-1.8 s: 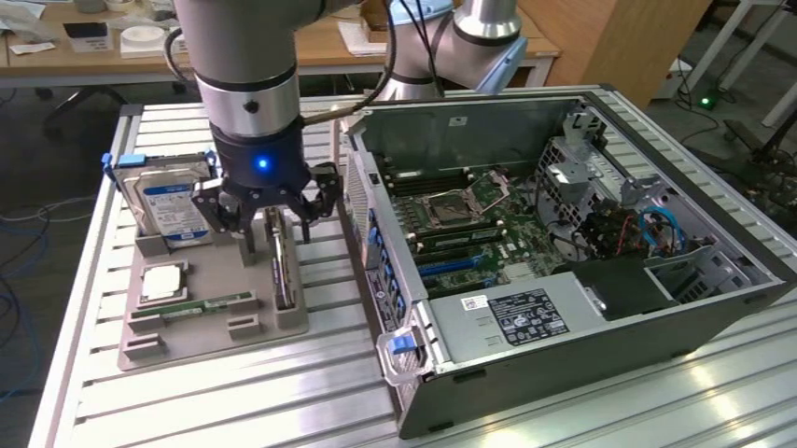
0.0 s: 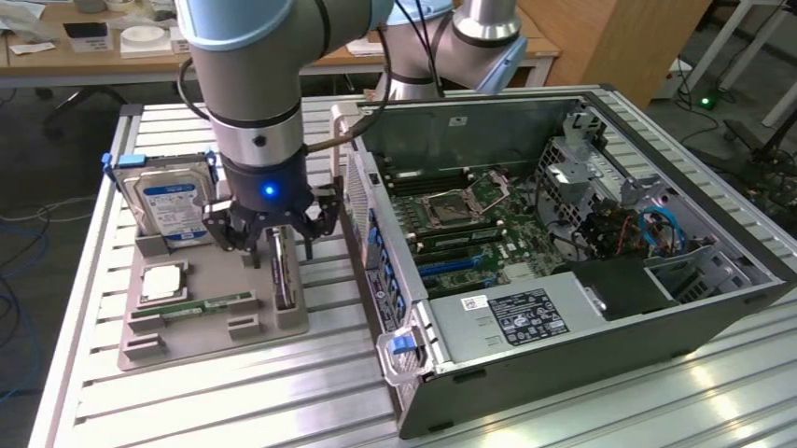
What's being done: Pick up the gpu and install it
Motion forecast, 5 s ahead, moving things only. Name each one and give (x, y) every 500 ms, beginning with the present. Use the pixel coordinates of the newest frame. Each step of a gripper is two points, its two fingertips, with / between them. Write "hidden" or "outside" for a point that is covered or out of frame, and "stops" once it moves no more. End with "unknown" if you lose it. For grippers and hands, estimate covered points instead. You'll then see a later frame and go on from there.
gripper: (307, 255)/(260, 263) (306, 252)/(260, 260) (306, 254)/(261, 262) (305, 258)/(260, 266) (303, 261)/(258, 268) (302, 262)/(258, 270) (301, 263)/(258, 270) (301, 263)/(258, 270) (298, 264)/(261, 271) (292, 266)/(268, 270) (292, 266)/(268, 270)

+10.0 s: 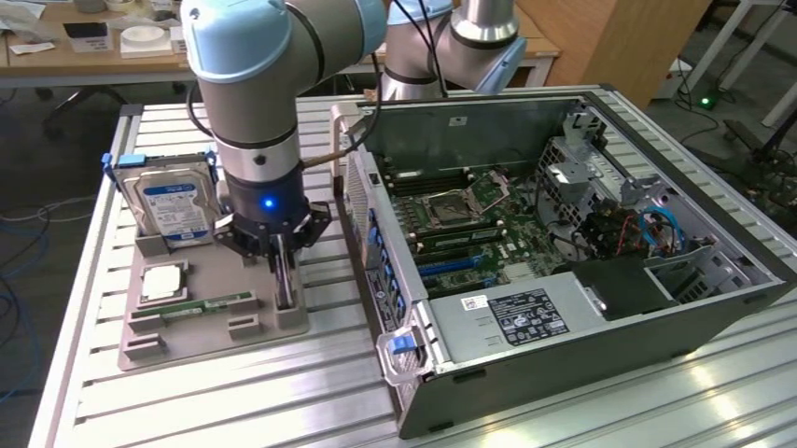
black graphics card: (281, 259) (281, 257) (281, 254) (281, 251) (280, 248) (279, 243) (278, 238) (276, 231) (274, 225) (273, 218) (271, 206)
gripper: (290, 265)/(275, 267) (289, 262)/(275, 265) (289, 259)/(274, 262) (288, 256)/(274, 258) (288, 252)/(273, 254) (287, 247)/(272, 249) (286, 241)/(271, 243) (285, 233)/(269, 235) (284, 225)/(268, 227) (283, 217)/(266, 219) (281, 205)/(264, 208)

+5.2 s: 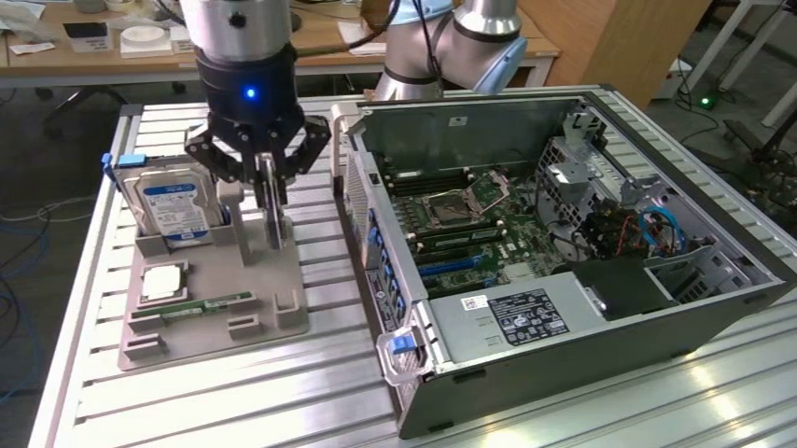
black graphics card: (270, 202) (268, 185) (265, 167) (263, 148) (260, 129) (260, 127) (273, 125) (294, 123) (309, 122) (326, 122) (342, 121)
gripper: (281, 200)/(264, 202) (279, 185)/(261, 187) (276, 168)/(258, 170) (274, 152)/(255, 154) (272, 137)/(252, 138) (272, 134)/(252, 136) (283, 133)/(263, 135) (303, 131)/(283, 133) (316, 130)/(297, 132) (330, 129)/(311, 131) (346, 128)/(327, 130)

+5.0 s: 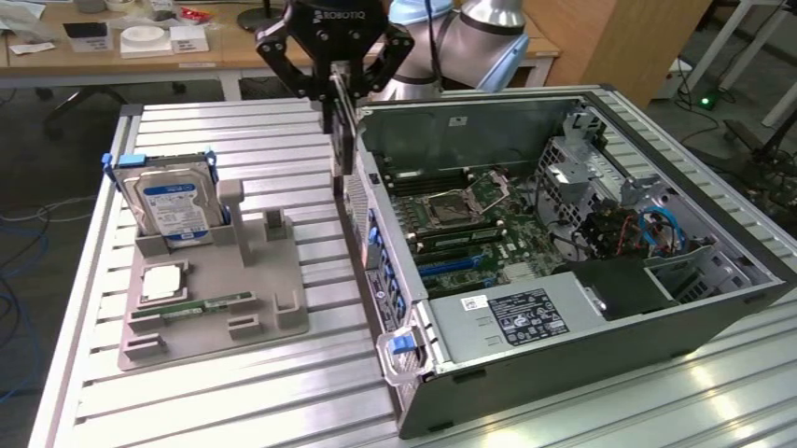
black graphics card: (342, 121) (357, 120) (372, 119) (385, 118) (396, 118) (408, 117) (419, 116) (431, 116) (442, 115) (454, 114) (465, 113)
gripper: (346, 128)/(327, 130) (360, 127)/(342, 128) (373, 126)/(355, 127) (385, 125)/(367, 126) (396, 124)/(379, 125) (408, 123)/(391, 125) (418, 122)/(401, 124) (428, 122)/(412, 123) (439, 121)/(423, 122) (450, 120)/(434, 121) (461, 119)/(446, 120)

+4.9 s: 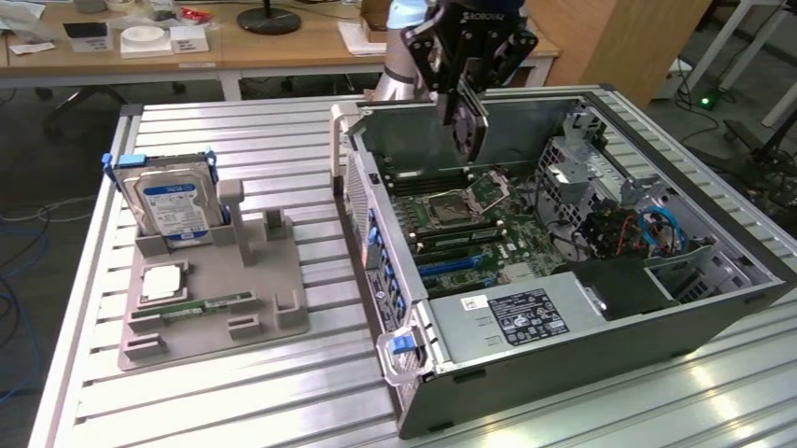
black graphics card: (463, 113) (474, 112) (485, 111) (497, 109) (505, 109) (514, 109) (523, 109) (532, 109) (541, 108) stops
gripper: (459, 119)/(443, 120) (469, 118)/(454, 120) (479, 118)/(464, 119) (491, 117)/(476, 118) (500, 116)/(485, 118) (509, 116)/(494, 117) (518, 115)/(503, 116) (528, 114)/(514, 116) (537, 114)/(524, 115) stops

